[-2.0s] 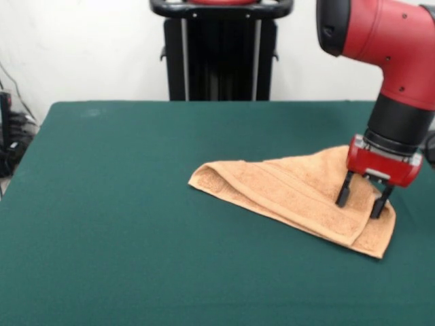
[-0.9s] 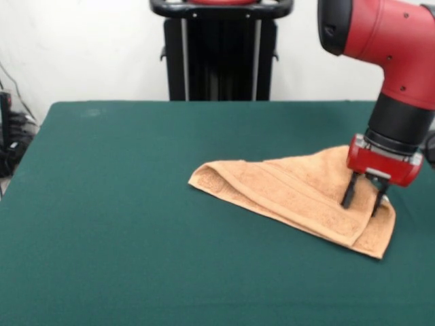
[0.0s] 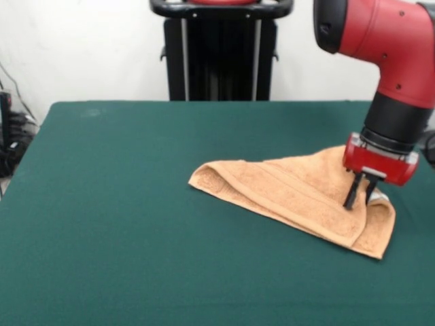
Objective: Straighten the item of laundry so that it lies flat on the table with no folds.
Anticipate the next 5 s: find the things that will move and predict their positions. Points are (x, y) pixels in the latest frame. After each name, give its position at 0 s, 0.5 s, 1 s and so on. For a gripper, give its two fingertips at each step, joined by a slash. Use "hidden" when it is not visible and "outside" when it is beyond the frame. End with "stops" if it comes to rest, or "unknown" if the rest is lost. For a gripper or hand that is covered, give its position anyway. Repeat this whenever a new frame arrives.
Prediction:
peach towel: (309, 194) (308, 195) (308, 195) (308, 194) (308, 193) (309, 190) (310, 187) (310, 186) (310, 184) (308, 178) (301, 164)
gripper: (358, 212)/(358, 212) (336, 190)/(336, 190) (322, 175)/(322, 175) (329, 177)/(329, 177) (333, 171)/(333, 171) (293, 154)/(293, 154) (280, 145)/(280, 145) (292, 143)/(292, 143) (287, 138)/(287, 138) (287, 122)/(287, 122) (285, 109)/(285, 109)

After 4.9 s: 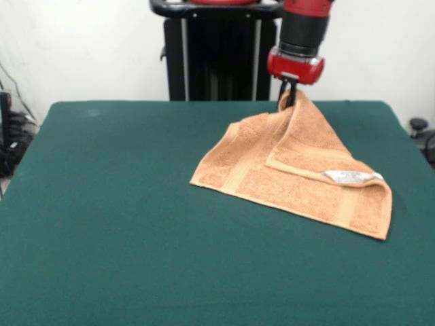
gripper: (285, 110)/(285, 110) (284, 108)/(284, 108) (284, 108)/(284, 108) (299, 108)/(280, 103) (299, 108)/(280, 103) (304, 97)/(285, 92) (303, 101)/(283, 95) (288, 117)/(267, 111) (269, 130)/(247, 123) (256, 140)/(235, 133) (246, 150)/(226, 143)

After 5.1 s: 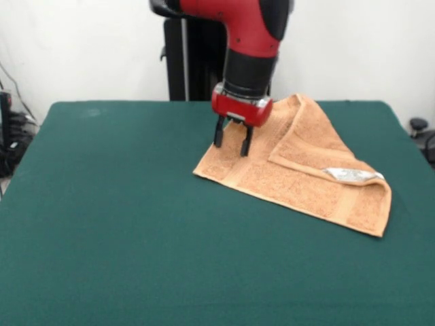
peach towel: (302, 160) (301, 160) (300, 160) (300, 160) (300, 160) (300, 160) (300, 160) (300, 160) (300, 160) (297, 163) (289, 170)
gripper: (241, 154)/(222, 147) (236, 160)/(217, 153) (236, 161)/(216, 154) (235, 162)/(215, 155) (235, 163)/(215, 155) (234, 164)/(214, 157) (234, 165)/(214, 158) (235, 165)/(214, 160) (235, 166)/(214, 161) (235, 166)/(214, 162) (231, 176)/(209, 172)

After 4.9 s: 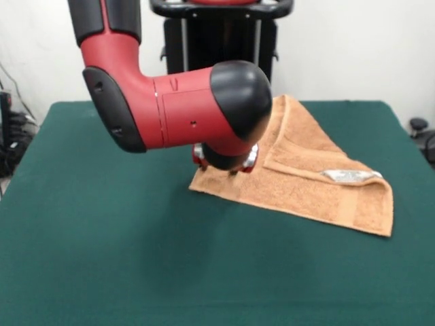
peach towel: (292, 166) (272, 186) (258, 200) stops
gripper: (233, 172)/(211, 168) (215, 211)/(191, 205) (180, 259)/(153, 251) (171, 256)/(141, 248) (193, 213)/(164, 206) (199, 210)/(170, 203) (200, 208)/(172, 201) (238, 200)/(211, 194) (267, 191)/(241, 185) (263, 185)/(239, 179) (256, 180)/(233, 175)

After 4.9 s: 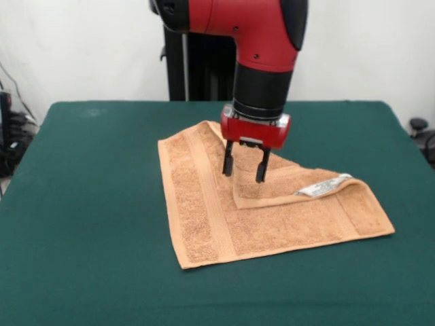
peach towel: (258, 200) (258, 200) (258, 200) (258, 200) (258, 200) (258, 199) (258, 198) (259, 196) (260, 194) (261, 193) (264, 189)
gripper: (258, 181)/(234, 176) (251, 182)/(227, 176) (253, 191)/(230, 186) (252, 192)/(229, 187) (253, 191)/(231, 186) (245, 188)/(245, 188) (243, 185)/(243, 185) (249, 172)/(249, 172) (257, 166)/(257, 166) (260, 166)/(260, 166) (279, 156)/(279, 156)

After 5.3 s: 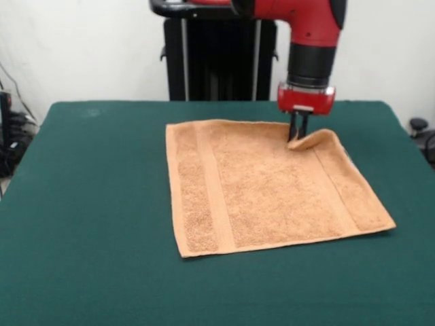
peach towel: (266, 185) (270, 176) stops
gripper: (298, 143)/(298, 143) (302, 129)/(302, 129) (298, 130)/(298, 130) (305, 130)/(285, 127) (303, 131)/(284, 127) (301, 116)/(281, 112) (300, 85)/(280, 80) (300, 82)/(280, 78) (298, 92)/(277, 87) (289, 122)/(268, 116) (294, 137)/(274, 131)

